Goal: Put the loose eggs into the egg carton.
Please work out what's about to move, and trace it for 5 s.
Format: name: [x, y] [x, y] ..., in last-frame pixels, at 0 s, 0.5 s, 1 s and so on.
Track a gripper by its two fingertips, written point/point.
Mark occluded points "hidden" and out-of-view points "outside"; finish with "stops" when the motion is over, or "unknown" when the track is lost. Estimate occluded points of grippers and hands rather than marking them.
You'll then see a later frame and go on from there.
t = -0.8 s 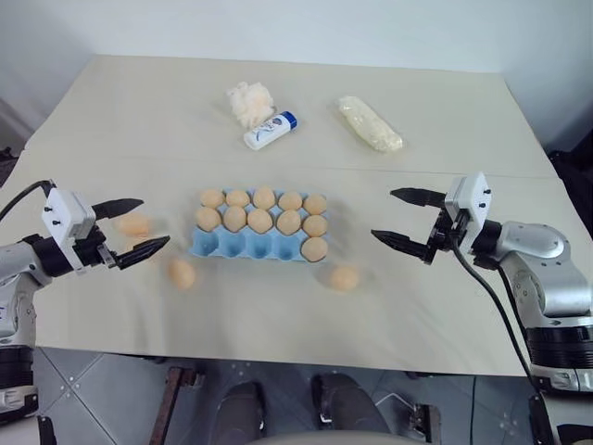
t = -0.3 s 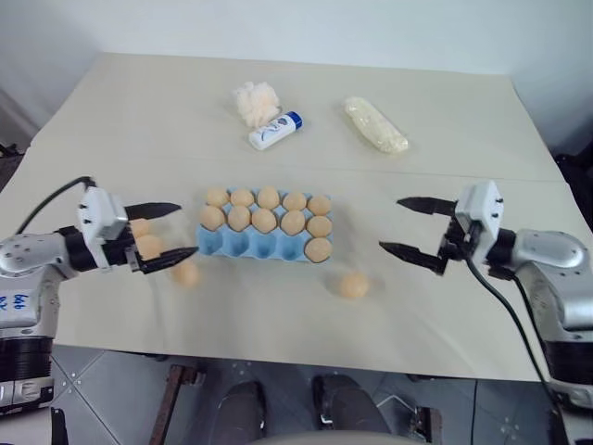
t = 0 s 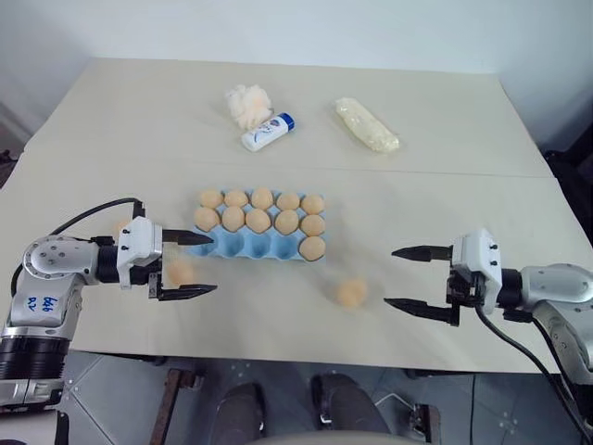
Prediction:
brown egg: [351, 293] [370, 299] [363, 286] [304, 230] [280, 245] [284, 244] [281, 245] [285, 243] stops
brown egg: [180, 273] [183, 273] [183, 273] [180, 273] [175, 273] [180, 271] [178, 273] [191, 248] [232, 232] [257, 234] [261, 236]
left gripper: [214, 241]/[218, 286] [217, 247]/[219, 292] [201, 241]/[208, 287] [186, 243]/[200, 284] [169, 235]/[188, 275] [135, 262]/[161, 294] [172, 257]/[198, 281] [201, 231]/[223, 254] [243, 217]/[259, 240] [238, 204]/[259, 237] [121, 234]/[160, 258]
right gripper: [391, 253]/[384, 299] [354, 273]/[349, 314] [347, 276]/[345, 299] [296, 217]/[283, 243] [287, 197]/[275, 241] [333, 227]/[328, 274] [334, 239]/[331, 288] [332, 241]/[329, 290] [330, 238]/[325, 287] [328, 236]/[320, 286] [315, 237]/[312, 289]

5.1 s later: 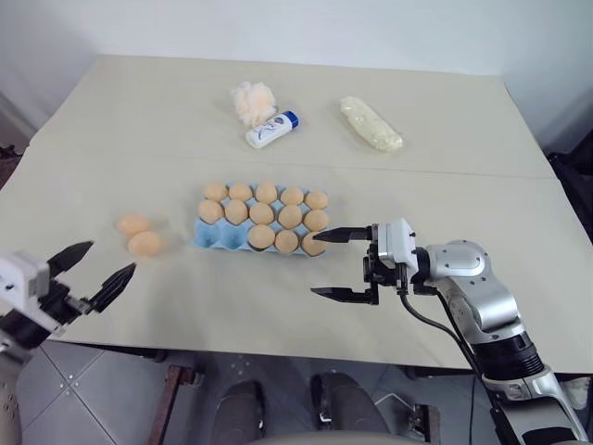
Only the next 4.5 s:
brown egg: [145, 244] [148, 247] [150, 250] [190, 230] [231, 223] [232, 233] stops
brown egg: [132, 224] [133, 224] [133, 224] [134, 223] [136, 224] [135, 224] [137, 221] [136, 222] [135, 221] [174, 203]
left gripper: [94, 242]/[136, 263] [121, 238]/[159, 257] [148, 235]/[182, 251] [195, 214]/[216, 230] [228, 208]/[243, 226] [170, 212]/[199, 239] [80, 252]/[123, 261] [94, 207]/[137, 216] [127, 205]/[156, 214] [178, 187]/[198, 203]
right gripper: [312, 237]/[310, 289] [313, 236]/[310, 287] [313, 235]/[310, 286] [314, 233]/[309, 283] [316, 230]/[309, 279] [313, 231]/[306, 280] [309, 233]/[304, 283] [309, 231]/[305, 281] stops

